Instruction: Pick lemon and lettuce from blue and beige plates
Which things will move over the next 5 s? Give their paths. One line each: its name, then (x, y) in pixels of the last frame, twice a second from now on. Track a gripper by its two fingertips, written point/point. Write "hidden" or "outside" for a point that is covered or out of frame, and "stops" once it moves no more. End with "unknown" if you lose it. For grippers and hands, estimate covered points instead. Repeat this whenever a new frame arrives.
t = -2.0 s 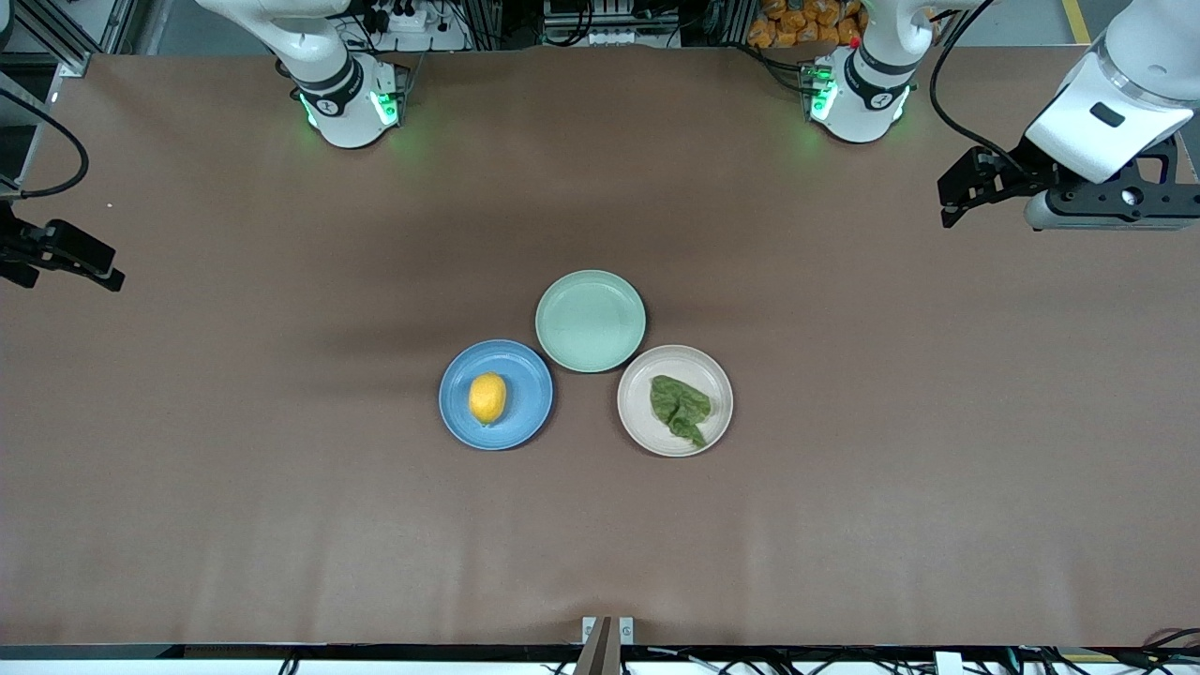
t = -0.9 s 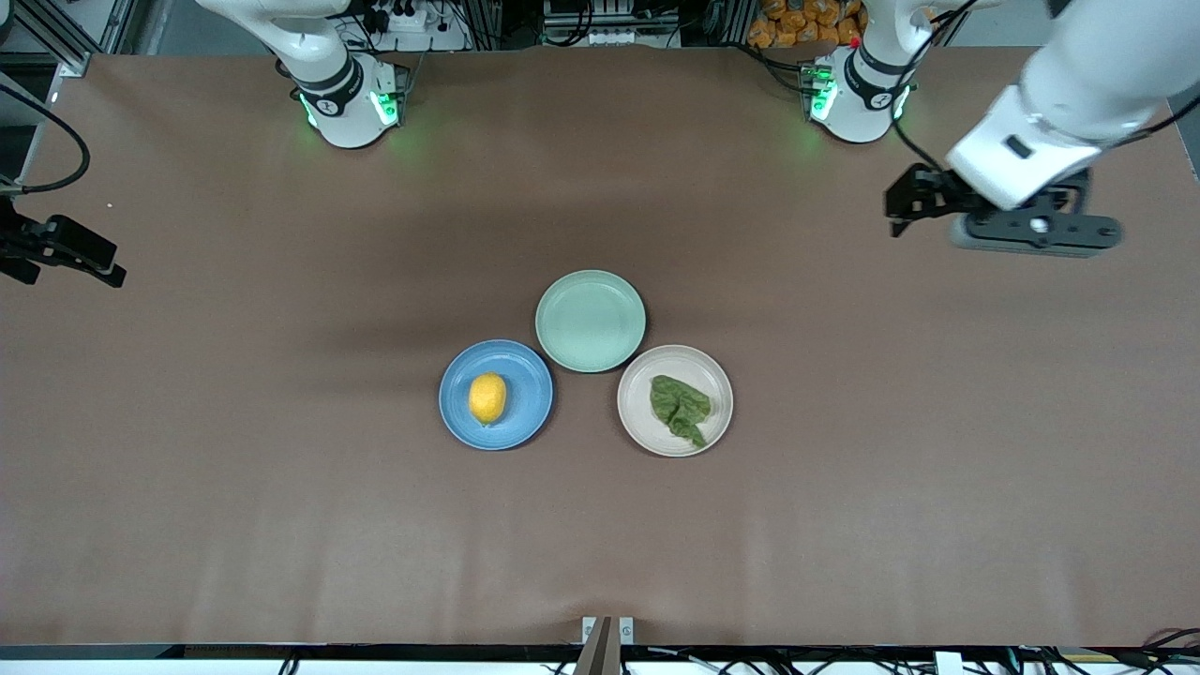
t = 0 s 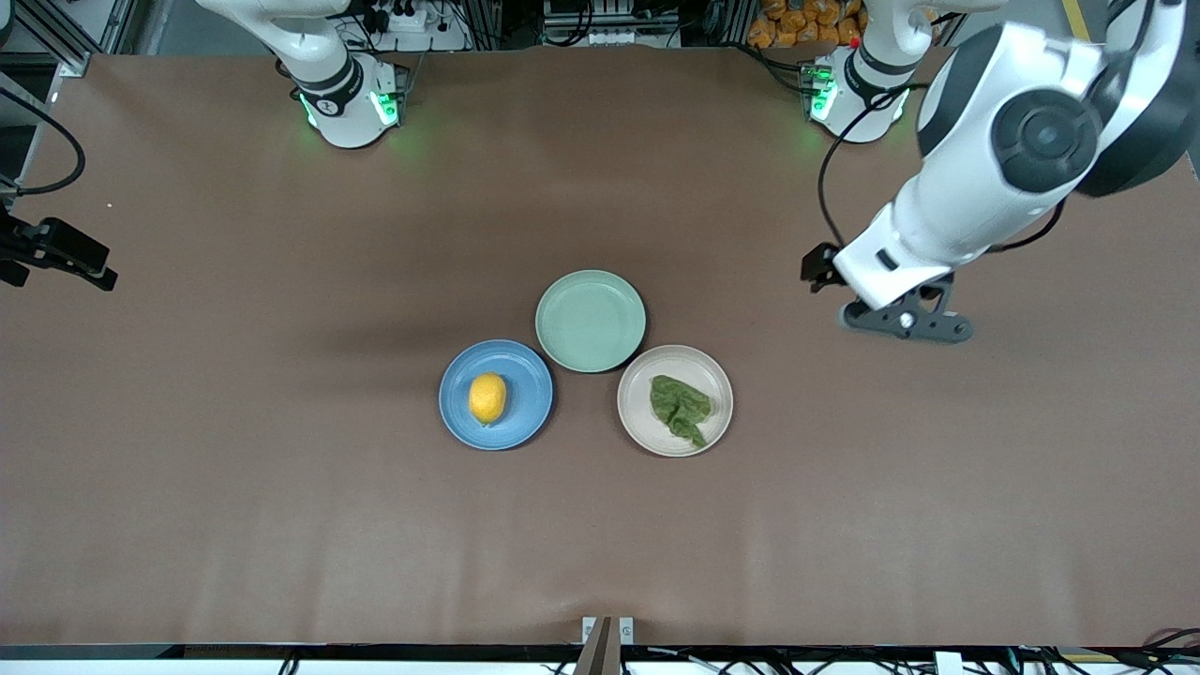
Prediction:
robot's left gripper: (816, 287)/(885, 297) (775, 331)/(837, 339) (752, 363)/(812, 365) (723, 385)/(779, 380) (692, 403)/(745, 396) (668, 413)/(718, 405) (661, 413)/(710, 405) (661, 413)/(708, 405) (659, 419)/(703, 413) (679, 426)/(686, 426) (694, 419)/(696, 419)
robot's right gripper: (29, 279)/(110, 283) (48, 290)/(127, 294) (86, 301)/(163, 302) (156, 325)/(228, 324) (256, 362)/(319, 366) (328, 385)/(385, 395) (386, 407)/(440, 415) (428, 406)/(479, 413) (446, 398)/(496, 405) (460, 394)/(508, 401) (463, 392)/(511, 399)

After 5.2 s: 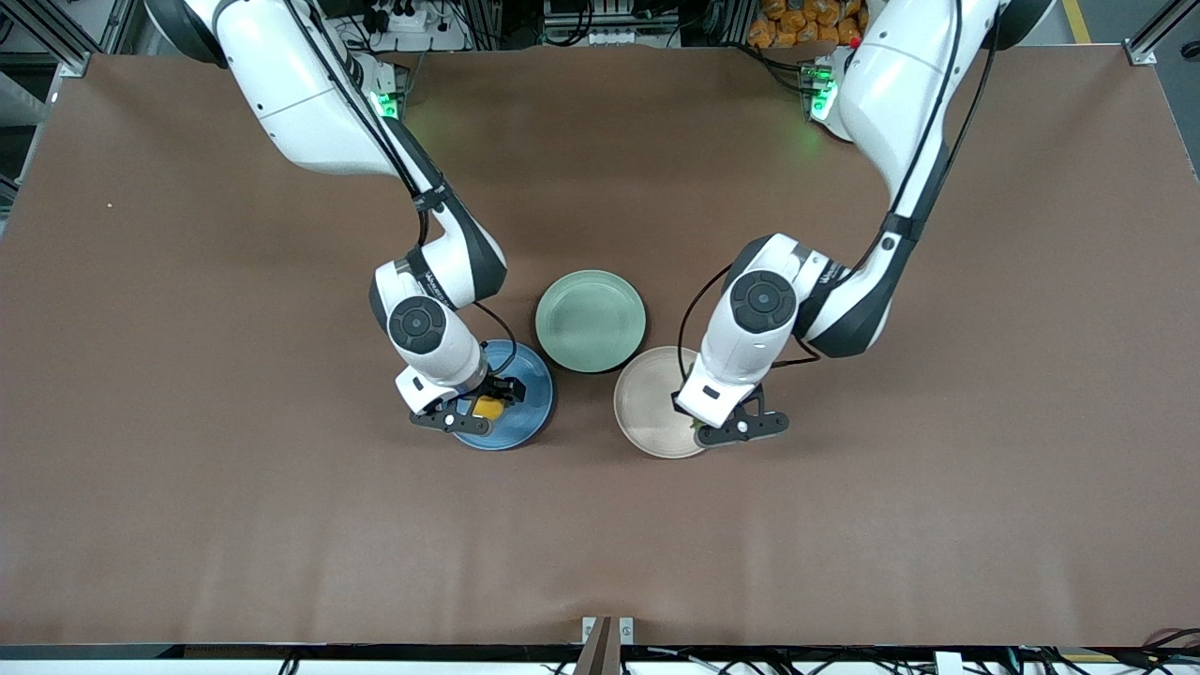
yellow lemon: (486, 401) (484, 401) (456, 404) (425, 406) (343, 396) (283, 394) (252, 394) (260, 392) (279, 388) (292, 388) (292, 386)
green lettuce leaf: hidden hidden hidden (806, 373) (873, 385) (917, 390) (909, 399) (871, 409) stops
robot's left gripper: (703, 415)/(705, 415) (729, 404)/(731, 403) (760, 385)/(763, 384) (799, 388)/(802, 388) (865, 401)/(868, 401) (925, 407)/(927, 407) (912, 407)/(941, 409) (880, 404)/(940, 404) (871, 368)/(929, 365) (871, 334)/(931, 331) (894, 328)/(956, 323)
robot's right gripper: (464, 393)/(511, 399) (475, 395)/(506, 400) (469, 396)/(500, 401) (412, 395)/(446, 399) (330, 389)/(367, 390) (265, 389)/(303, 390) (227, 389)/(264, 389) (252, 383)/(286, 383) (273, 380)/(305, 379) (283, 385)/(313, 383) (266, 383)/(314, 381)

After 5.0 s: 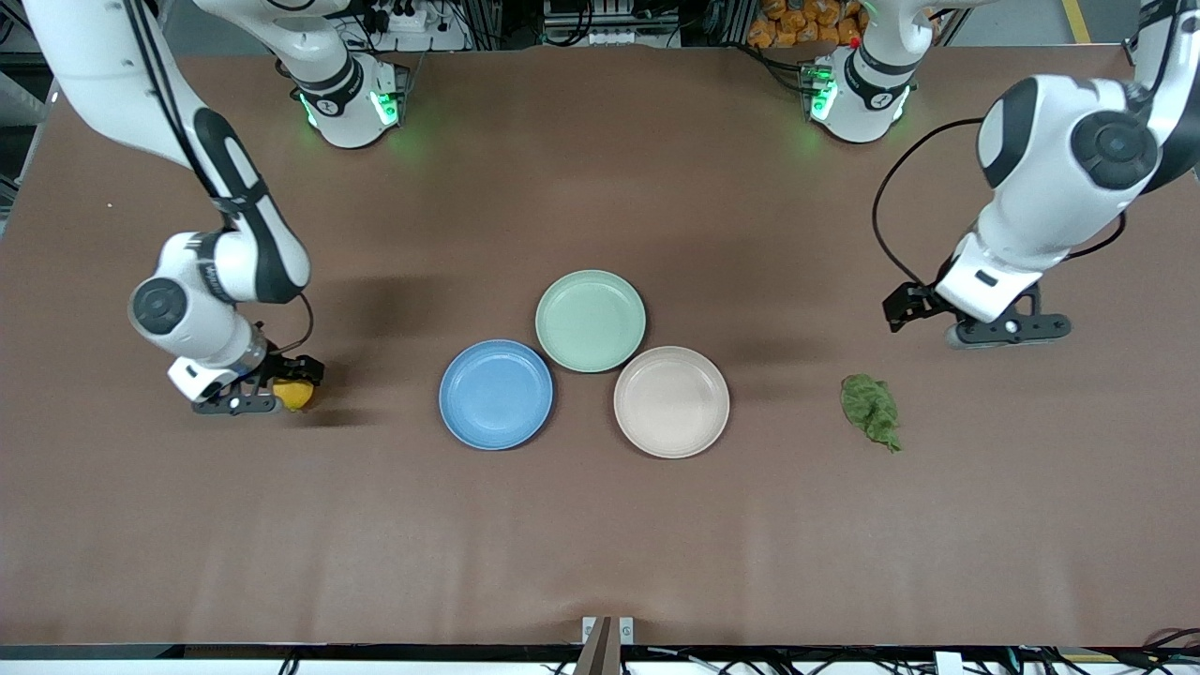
robot's left gripper: (894, 328)/(955, 323) (915, 326)/(984, 323) (944, 290)/(1019, 285) (961, 238)/(1041, 236) (979, 220)/(1064, 222) (992, 218)/(1076, 219) (993, 211)/(1077, 212) (991, 209)/(1075, 211) (991, 206)/(1075, 208) (992, 205)/(1076, 207) (1002, 202)/(1089, 204)
robot's right gripper: (266, 383)/(314, 381) (229, 386)/(286, 382) (203, 366)/(266, 361) (164, 318)/(231, 314) (125, 275)/(197, 271) (81, 249)/(155, 247) (65, 231)/(141, 231) (36, 221)/(119, 219) stops

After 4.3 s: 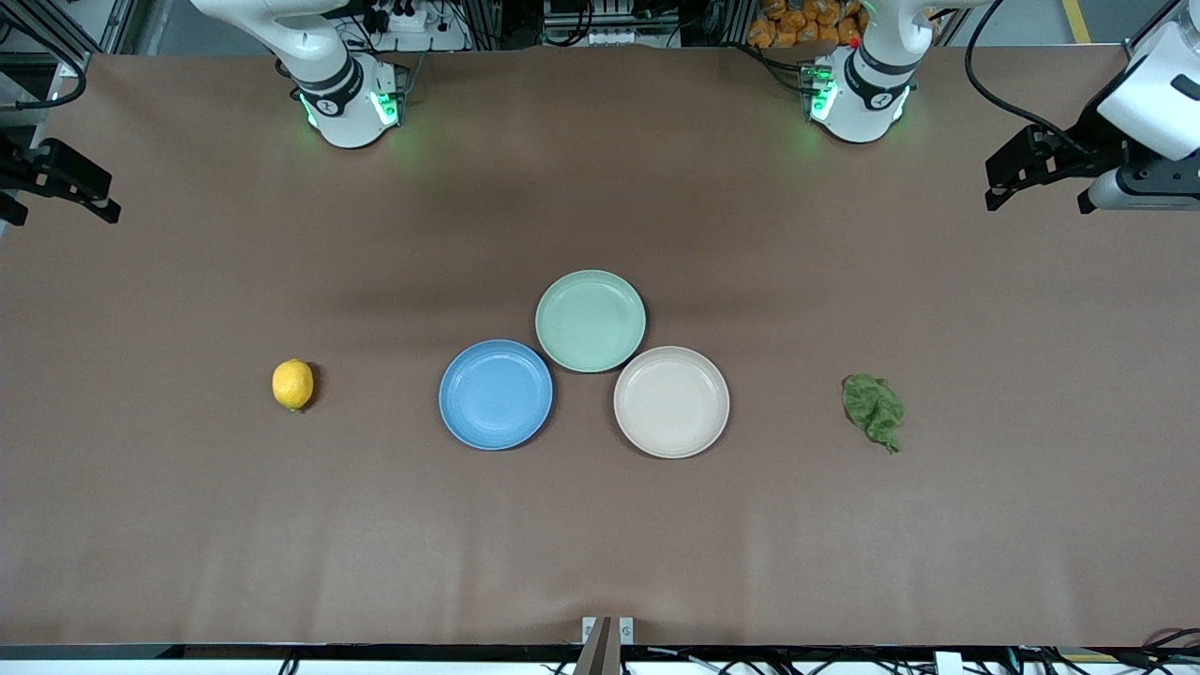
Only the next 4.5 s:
robot's left gripper: (991, 206)/(1076, 207) (1000, 202)/(1086, 204) (1002, 203)/(1088, 204) (990, 218)/(1075, 220) (988, 222)/(1072, 224) (984, 227)/(1067, 229) (988, 230)/(1070, 229) (1017, 243)/(1096, 234) (1056, 260)/(1131, 246) (1050, 257)/(1128, 250)
robot's right gripper: (29, 218)/(115, 216) (28, 218)/(114, 215) (27, 218)/(114, 215) (28, 218)/(114, 215) (28, 217)/(115, 214) (31, 216)/(117, 213) (49, 228)/(133, 224) (53, 235)/(137, 231) stops

